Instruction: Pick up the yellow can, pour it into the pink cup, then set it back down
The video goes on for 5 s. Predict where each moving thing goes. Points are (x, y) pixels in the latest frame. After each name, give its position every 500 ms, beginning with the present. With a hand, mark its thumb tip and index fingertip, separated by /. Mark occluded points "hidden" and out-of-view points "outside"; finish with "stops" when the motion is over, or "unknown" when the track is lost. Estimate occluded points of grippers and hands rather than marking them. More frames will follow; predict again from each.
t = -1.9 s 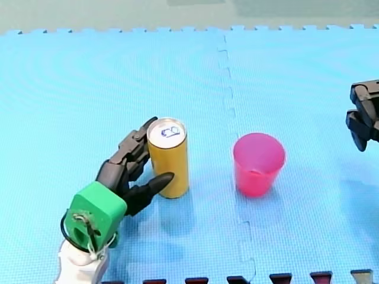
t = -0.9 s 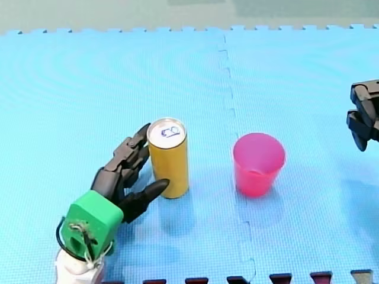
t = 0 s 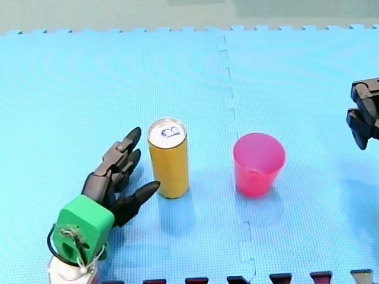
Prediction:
left robot hand: (159, 183)/(139, 128) (159, 183)/(139, 128) (171, 179)/(149, 121) (178, 179)/(156, 121) (186, 179)/(165, 117) (188, 174)/(163, 113) (186, 169)/(158, 113) (187, 168)/(160, 114) (188, 168)/(161, 115) (191, 161)/(163, 110) (192, 156)/(163, 107)

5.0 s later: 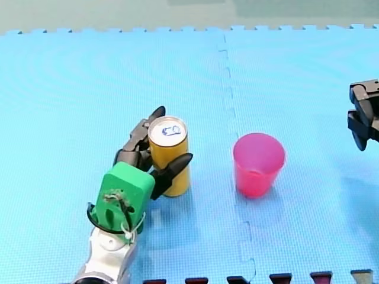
yellow can: (170, 156) (164, 149) (162, 149) (164, 145) (172, 134) (180, 121) (190, 108) (200, 98) (206, 90) stops
left robot hand: (192, 156)/(163, 107) (187, 148)/(157, 109) (185, 149)/(156, 109) (186, 147)/(161, 106) (194, 136)/(170, 92) (202, 124)/(179, 78) (213, 115)/(191, 66) (224, 112)/(206, 58) (231, 108)/(217, 51) (229, 110)/(220, 51) (227, 116)/(225, 57)
right robot hand: (376, 135)/(371, 126) (375, 136)/(370, 128) (375, 137)/(370, 128) (373, 139)/(368, 130) (370, 141)/(365, 132) (367, 143)/(362, 134) (366, 146)/(360, 137) (364, 147)/(359, 138) (362, 147)/(356, 138) (359, 147)/(353, 139) (358, 147)/(351, 140)

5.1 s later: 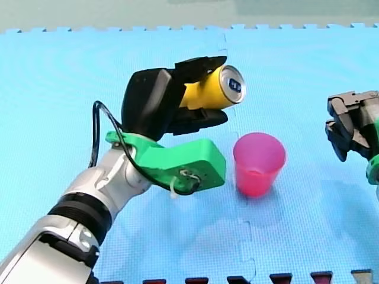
yellow can: (207, 91) (213, 97) (213, 97) (210, 95) (210, 96) (204, 94) (193, 90) (188, 96) (175, 109) (170, 127) (169, 130)
left robot hand: (227, 118)/(226, 58) (231, 124)/(240, 65) (230, 125)/(244, 67) (229, 124)/(243, 67) (228, 124)/(242, 67) (226, 120)/(229, 61) (218, 110)/(204, 49) (214, 112)/(194, 54) (201, 116)/(172, 64) (190, 128)/(161, 81) (182, 126)/(155, 86)
right robot hand: (358, 147)/(351, 140) (358, 148)/(351, 141) (359, 150)/(352, 143) (359, 150)/(353, 142) (360, 150)/(354, 142) (362, 149)/(356, 141) (364, 150)/(358, 141) (366, 149)/(360, 140) (367, 150)/(362, 141) stops

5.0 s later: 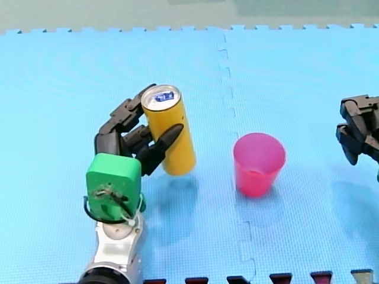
yellow can: (169, 130) (164, 136) (154, 139) (144, 140) (144, 133) (149, 130) (156, 134) (157, 139) (159, 143) (160, 147) (164, 151)
left robot hand: (182, 126)/(155, 85) (178, 133)/(151, 92) (171, 138)/(142, 95) (164, 140)/(133, 96) (163, 131)/(131, 89) (167, 127)/(136, 85) (173, 131)/(142, 90) (174, 135)/(144, 95) (175, 139)/(145, 100) (176, 143)/(147, 104) (181, 147)/(152, 107)
right robot hand: (369, 150)/(364, 141) (370, 150)/(365, 141) (373, 149)/(369, 140) (377, 148)/(374, 139) (378, 146)/(378, 136) stops

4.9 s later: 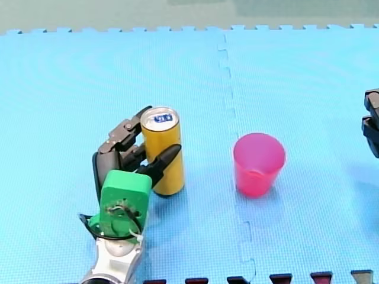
yellow can: (163, 150) (171, 153) (169, 155) (169, 156) stops
left robot hand: (180, 146)/(151, 107) (189, 151)/(159, 109) (192, 158)/(154, 107) (194, 164)/(150, 107) (192, 167)/(143, 105) (183, 173)/(135, 103) (180, 183)/(132, 110) (176, 195)/(131, 117) (173, 198)/(129, 121) stops

